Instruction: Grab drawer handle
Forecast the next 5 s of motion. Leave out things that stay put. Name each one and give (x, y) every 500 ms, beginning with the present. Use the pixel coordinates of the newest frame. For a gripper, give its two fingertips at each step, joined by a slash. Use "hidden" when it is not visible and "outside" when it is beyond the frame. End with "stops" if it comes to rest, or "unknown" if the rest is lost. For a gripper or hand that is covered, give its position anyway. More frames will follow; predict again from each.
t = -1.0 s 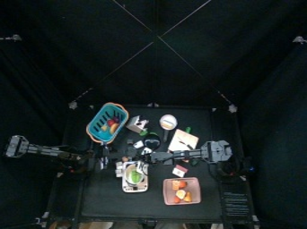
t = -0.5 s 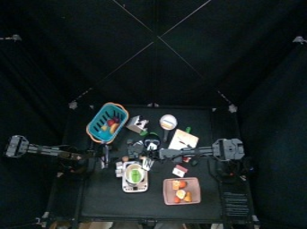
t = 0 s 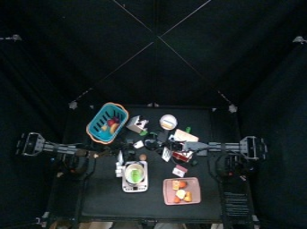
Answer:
small wooden box with red drawer: (182, 145) (182, 145) (182, 145) (182, 146) (181, 147) (181, 147) (181, 147) (180, 147) (177, 147) (173, 147) (173, 147)
small knife with black handle: hidden (186, 143) (186, 143) (186, 144) (186, 146) (186, 146) (186, 146) (184, 147) (180, 147) (177, 146) (177, 147)
robot's left gripper: (138, 148)/(139, 157) (159, 149)/(163, 156) (169, 153)/(173, 160) (169, 154)/(174, 160) (169, 155)/(174, 161) (170, 155)/(174, 161) (169, 155)/(173, 162) (169, 153)/(173, 159) (165, 151)/(170, 157) (161, 150)/(165, 156) (159, 154)/(164, 160)
robot's right gripper: (156, 152)/(159, 145) (174, 140)/(178, 134) (182, 137)/(184, 134) (190, 132)/(192, 131) (186, 135)/(188, 133) (191, 134)/(193, 132) (197, 139)/(199, 138) (193, 144)/(195, 143) (188, 146)/(190, 145) stops

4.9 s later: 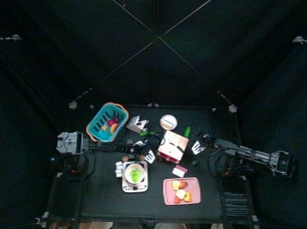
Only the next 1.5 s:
robot's left gripper: (159, 154)/(164, 160) (163, 154)/(167, 160) (165, 155)/(170, 159) (166, 155)/(171, 159)
robot's right gripper: (188, 147)/(190, 145) (183, 143)/(185, 142) (179, 141)/(181, 140) (178, 141)/(179, 140)

